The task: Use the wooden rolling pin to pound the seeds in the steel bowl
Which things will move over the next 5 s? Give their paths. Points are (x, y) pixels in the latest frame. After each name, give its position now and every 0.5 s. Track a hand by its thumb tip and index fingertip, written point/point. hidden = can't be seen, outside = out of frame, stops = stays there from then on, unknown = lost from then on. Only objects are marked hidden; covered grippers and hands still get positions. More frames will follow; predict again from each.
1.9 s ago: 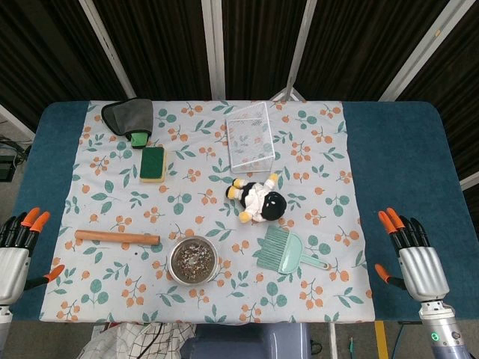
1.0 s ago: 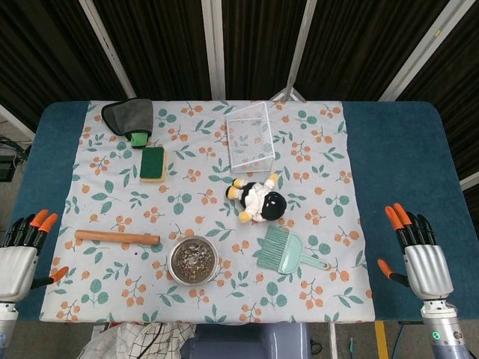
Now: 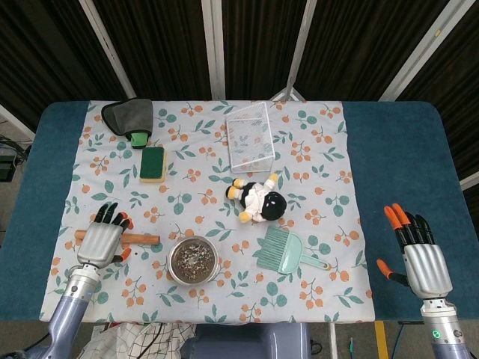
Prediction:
wooden rolling pin: (117, 237) (117, 237) (117, 237) (117, 239) (122, 258) (123, 247) (119, 234) (125, 224) (128, 220) (138, 219) (158, 227)
left robot hand: (129, 249)/(132, 226) (140, 247)/(141, 227) (147, 247)/(148, 229) (148, 248)/(148, 233) (156, 248)/(153, 231) (149, 239)/(145, 224) (135, 218)/(126, 204) (134, 206)/(125, 202) (134, 201)/(125, 199) (145, 202)/(136, 200) (168, 213)/(160, 209)

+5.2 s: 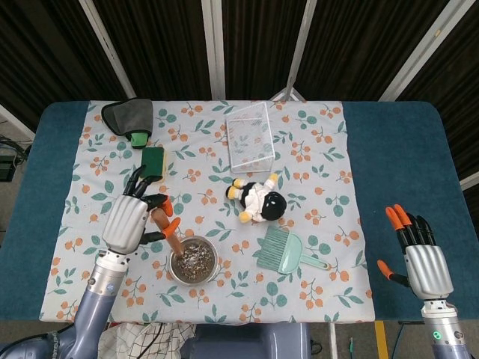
wooden rolling pin: (168, 232) (184, 239) (190, 245) (190, 250) (190, 250) (194, 250) (193, 250) (190, 252) (189, 252) (195, 251) (194, 252)
left robot hand: (179, 218)/(171, 215) (197, 227)/(189, 222) (203, 235)/(195, 230) (203, 241)/(195, 236) (203, 241)/(195, 237) (206, 240)/(199, 236) (207, 242)/(199, 237) (203, 244)/(196, 240) (203, 245)/(195, 241) (207, 245)/(200, 240) (206, 246)/(199, 242)

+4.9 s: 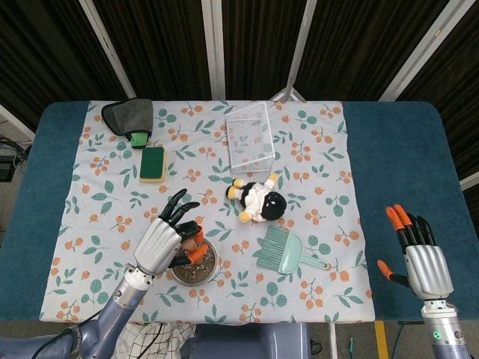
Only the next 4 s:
wooden rolling pin: (194, 251) (193, 252) (194, 249) (173, 232) (112, 210) (65, 208) (72, 219) (103, 219) (116, 224)
left robot hand: (207, 245)/(199, 242) (205, 247)/(197, 244) (207, 244)/(199, 240) (185, 226)/(177, 222) (124, 201)/(115, 198) (77, 197)/(69, 194) (89, 214)/(84, 207) (105, 217)/(106, 193) (105, 227)/(104, 189)

